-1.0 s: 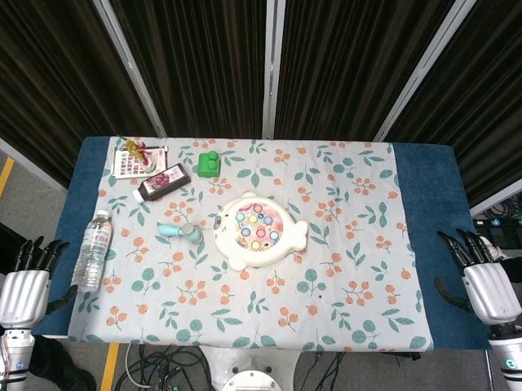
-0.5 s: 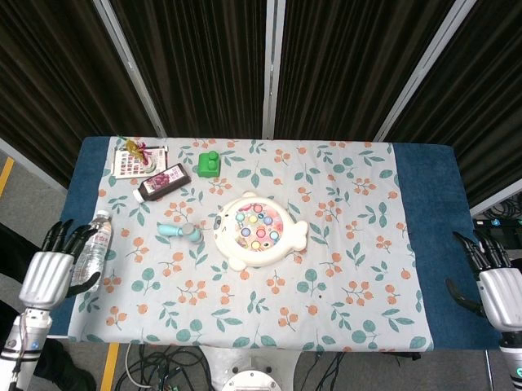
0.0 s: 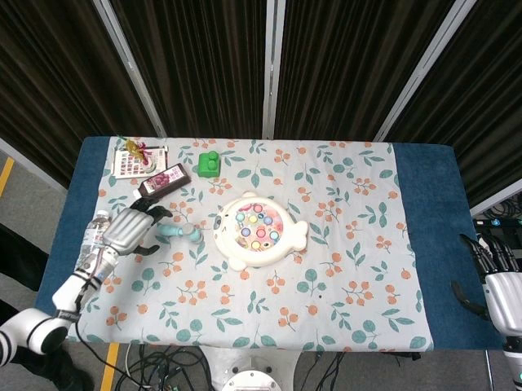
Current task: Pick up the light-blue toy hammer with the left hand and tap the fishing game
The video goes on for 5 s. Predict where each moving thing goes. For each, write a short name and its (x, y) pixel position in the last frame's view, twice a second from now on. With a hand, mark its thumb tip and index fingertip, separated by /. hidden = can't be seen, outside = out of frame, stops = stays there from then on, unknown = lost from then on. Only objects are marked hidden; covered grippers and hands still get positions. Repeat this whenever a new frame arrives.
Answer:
light-blue toy hammer: (181, 232) (181, 232) (181, 232) (181, 232) (181, 230) (194, 219) (228, 208) (233, 210) (230, 208) (219, 212) (190, 216)
left robot hand: (158, 247)/(172, 215) (180, 241)/(189, 221) (184, 239)/(191, 223) (185, 237)/(188, 222) (185, 235)/(187, 221) (196, 224)/(197, 213) (228, 212)/(232, 201) (235, 214)/(238, 204) (232, 212)/(236, 201) (221, 217)/(223, 206) (194, 221)/(193, 210)
right robot hand: (453, 281)/(460, 235) (451, 279)/(458, 233) (451, 279)/(458, 232) (450, 278)/(458, 232) (449, 279)/(458, 233) (455, 282)/(463, 236) (459, 286)/(469, 239) stops

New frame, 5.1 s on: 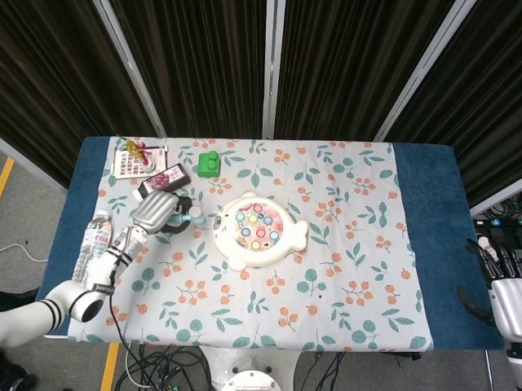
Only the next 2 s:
light-blue toy hammer: (184, 217) (183, 226) stops
left robot hand: (188, 222)/(187, 211) (188, 231)/(187, 221) (184, 237)/(190, 219) (169, 227)/(172, 194) (92, 249)/(85, 210)
right robot hand: (458, 286)/(467, 239) (457, 286)/(467, 239) (456, 286)/(466, 239) (459, 283)/(469, 238) (448, 282)/(456, 235)

